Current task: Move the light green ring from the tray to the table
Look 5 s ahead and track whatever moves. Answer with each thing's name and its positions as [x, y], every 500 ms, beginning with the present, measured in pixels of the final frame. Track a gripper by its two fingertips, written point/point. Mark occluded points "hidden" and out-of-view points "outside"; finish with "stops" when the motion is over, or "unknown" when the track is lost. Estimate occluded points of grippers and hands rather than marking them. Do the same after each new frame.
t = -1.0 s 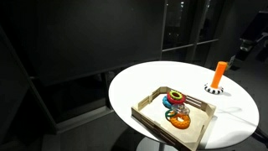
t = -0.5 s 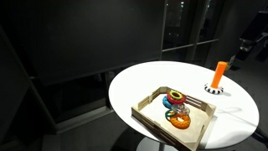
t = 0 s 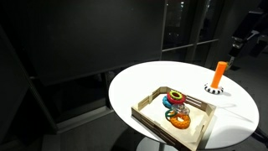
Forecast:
gripper: [254, 57]/[234, 57] [241, 61]/[221, 63] [224, 72]/[207, 73] [220, 76]/[203, 77] [220, 78]/[202, 79] [211, 84]/[193, 85] [202, 93]/[185, 95] [196, 95]/[180, 97] [189, 94]/[174, 97] [184, 94]/[169, 96] [180, 95]/[166, 97]

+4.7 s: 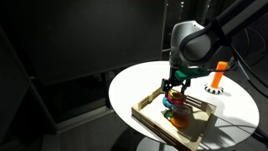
light green ring: [176, 95] [176, 95] [176, 95] [175, 90] [181, 85] [192, 86] [201, 89] [202, 92] [204, 95] [205, 97] [206, 97]
gripper: [182, 94]/[167, 97] [177, 96]/[167, 98] [172, 96]/[169, 96] [171, 91]/[168, 91] [176, 85]/[174, 85] [188, 85]/[186, 85] [199, 90]/[196, 91] [203, 96]/[200, 96] [205, 96]/[198, 96] [208, 91]/[193, 91] [208, 85]/[191, 85]

